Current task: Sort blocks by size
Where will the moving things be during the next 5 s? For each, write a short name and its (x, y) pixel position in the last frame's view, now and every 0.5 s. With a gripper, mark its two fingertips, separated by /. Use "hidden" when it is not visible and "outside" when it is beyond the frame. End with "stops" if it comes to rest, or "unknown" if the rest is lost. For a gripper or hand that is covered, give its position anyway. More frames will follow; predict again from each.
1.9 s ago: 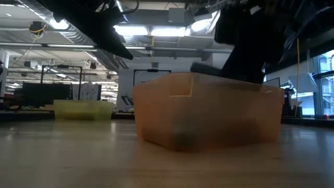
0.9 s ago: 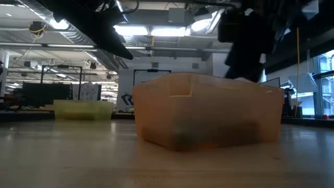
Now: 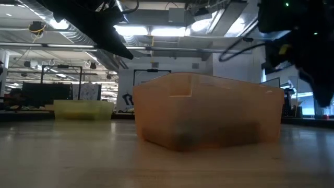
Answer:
translucent orange bin: (208, 111) (208, 111) (208, 111) (205, 111) (201, 111) (199, 111) (199, 111) (192, 111) (175, 111) (171, 111) (171, 111)
robot's right gripper: (326, 105)/(323, 106) outside outside outside outside outside outside outside (323, 117)/(323, 117) outside outside

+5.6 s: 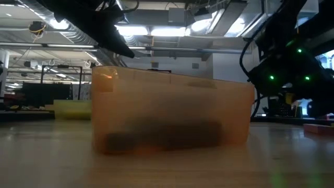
long yellow block: hidden (332, 126) (308, 126) (277, 126) (267, 125) (267, 125) (267, 125) (250, 111) (221, 87) (190, 49) (181, 58)
robot's left gripper: (133, 57)/(133, 56) (133, 56)/(133, 55) (133, 56)/(133, 55) (133, 56)/(133, 55) (133, 56)/(133, 56) (133, 56)/(133, 56) (133, 56)/(133, 55) (133, 56)/(133, 55) (124, 47)/(124, 46) stops
robot's right gripper: outside outside (325, 122)/(325, 122) (267, 114)/(268, 114) (253, 98)/(256, 96) (258, 120)/(270, 116) (260, 127)/(270, 125) (255, 126)/(260, 124) (212, 88)/(216, 89) (186, 36)/(185, 45) (179, 58)/(175, 69)

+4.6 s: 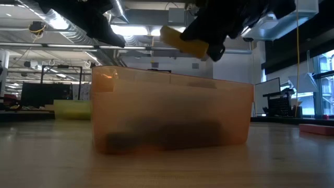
long yellow block: (184, 42) (181, 60) (180, 65) hidden hidden hidden hidden hidden hidden hidden hidden
long red block: (318, 130) (318, 130) (318, 130) (318, 130) (318, 130) (318, 130) (298, 117) (273, 102) (249, 87) (228, 79) (208, 73)
robot's right gripper: (183, 39)/(181, 48) (180, 63)/(176, 74) (178, 61)/(175, 77) (175, 46)/(173, 64) (241, 82)/(247, 89) (299, 101)/(311, 100) (313, 129)/(326, 127) (314, 135)/(323, 134) (264, 102)/(267, 105) (194, 37)/(193, 48) (185, 56)/(183, 67)

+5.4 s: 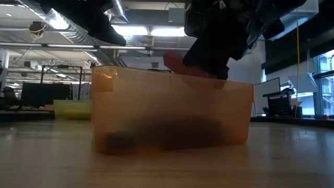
long red block: (193, 68) (178, 113) stops
robot's right gripper: (185, 64)/(184, 79) (210, 29)/(207, 60) (313, 31)/(324, 63) outside outside outside outside outside outside outside outside

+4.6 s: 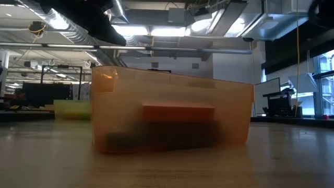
small tan wooden block: hidden hidden hidden hidden (241, 62) (200, 64) hidden hidden hidden hidden hidden
robot's left gripper: (125, 44)/(124, 42) (125, 44)/(124, 43) (125, 44)/(124, 43) (124, 43)/(124, 41) (116, 35)/(115, 33) (116, 34)/(116, 31) stops
robot's right gripper: outside outside outside outside (229, 66)/(232, 68) (188, 65)/(190, 66) (163, 70)/(164, 71) (161, 88)/(164, 89) (160, 86)/(166, 88) (177, 59)/(182, 63) (215, 52)/(217, 58)

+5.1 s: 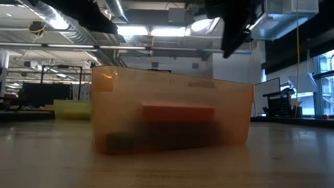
small red block: hidden hidden hidden hidden hidden hidden hidden (332, 96) (246, 84) (176, 75) hidden
robot's right gripper: (222, 51)/(224, 58) (297, 43)/(301, 55) outside outside outside outside outside outside (221, 65)/(221, 67) (168, 72)/(169, 72) (149, 82)/(150, 82)

